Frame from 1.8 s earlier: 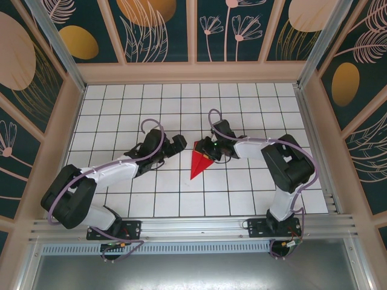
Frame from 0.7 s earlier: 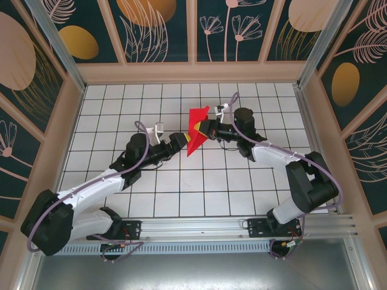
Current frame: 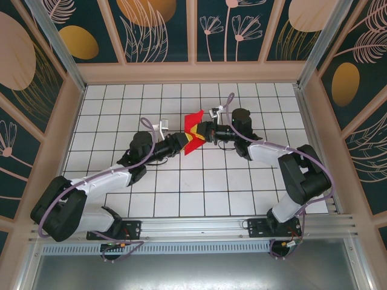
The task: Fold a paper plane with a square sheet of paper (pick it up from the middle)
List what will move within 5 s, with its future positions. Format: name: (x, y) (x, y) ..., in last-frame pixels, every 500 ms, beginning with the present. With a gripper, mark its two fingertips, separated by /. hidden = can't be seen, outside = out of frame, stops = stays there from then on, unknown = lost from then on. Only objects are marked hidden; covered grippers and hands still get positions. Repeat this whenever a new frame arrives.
red folded paper: (194, 131) (174, 128) (162, 137) (160, 145) (165, 148) (171, 152) (178, 156) (180, 156) stops
robot's left gripper: (190, 139)/(192, 137) (181, 135)/(181, 134) (152, 143)/(152, 143) (156, 140)/(174, 137) (129, 150)/(147, 139) (124, 152)/(142, 139) (134, 156)/(150, 144) (148, 157)/(161, 146) (158, 163)/(169, 154) (168, 162)/(175, 155) (173, 160)/(178, 154)
robot's right gripper: (191, 130)/(191, 131) (200, 123)/(206, 129) (215, 131)/(225, 138) (208, 141)/(215, 145) (162, 151)/(166, 152) (166, 157)/(169, 156) (186, 165)/(189, 163) (184, 159)/(188, 159) (188, 157)/(191, 158) stops

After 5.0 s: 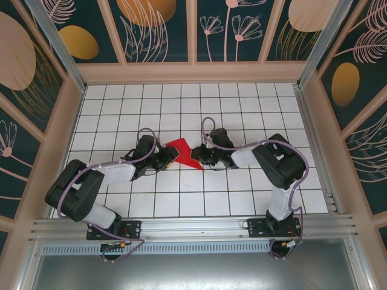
robot's left gripper: (173, 160)/(178, 154) (172, 161)/(177, 155) (177, 160)/(180, 156) (180, 157)/(180, 156) (181, 154)/(181, 154) (180, 155)/(181, 154) (181, 154)/(181, 154) (171, 149)/(176, 143) (158, 151)/(166, 143) (168, 154)/(173, 150) (176, 154)/(179, 152)
robot's right gripper: (191, 156)/(193, 157) (191, 156)/(193, 157) (190, 155)/(193, 157) (189, 149)/(198, 150) (186, 161)/(195, 153) (187, 163)/(194, 155) (185, 160)/(190, 154) (186, 159)/(186, 158) stops

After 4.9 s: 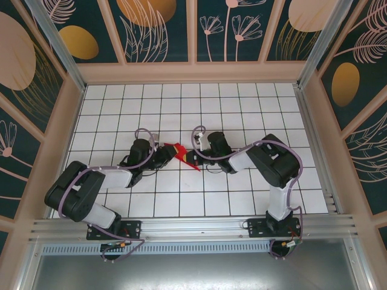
robot's left gripper: (175, 154)/(178, 151) (179, 154)/(181, 151) (179, 156)/(182, 154) (180, 158)/(182, 156) (181, 156)/(182, 154) stops
robot's right gripper: (184, 157)/(184, 157) (185, 160)/(185, 160) (184, 160)/(185, 160) (184, 160)/(184, 160) (184, 160)/(184, 160) (184, 160)/(184, 160) (183, 160)/(186, 160) (187, 161)/(190, 161) (191, 161)/(195, 160) (191, 164)/(194, 162) (193, 164)/(193, 164)

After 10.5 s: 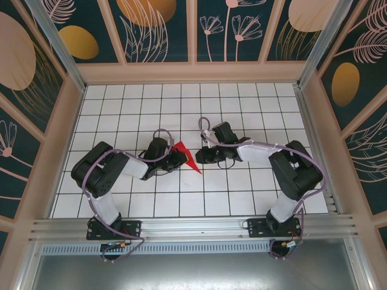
robot's right gripper: (196, 160)/(198, 160) (190, 167)/(190, 167) (191, 167)/(191, 167) (196, 169)/(196, 169) (198, 170)/(199, 170) (201, 173)/(201, 173) (194, 169)/(194, 169) (194, 169)/(194, 169) (196, 168)/(196, 168) (205, 174)/(206, 174) (194, 164)/(194, 164)

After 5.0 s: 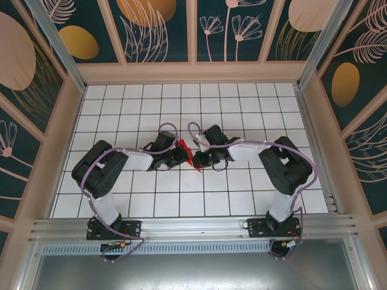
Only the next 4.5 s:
robot's left gripper: (187, 157)/(187, 157) (184, 156)/(186, 155) (190, 159)/(191, 158) (189, 159)/(189, 158) (178, 153)/(179, 153) (173, 150)/(174, 150) (156, 143)/(157, 142) (182, 147)/(182, 147) (177, 149)/(178, 149) (162, 146)/(163, 146)

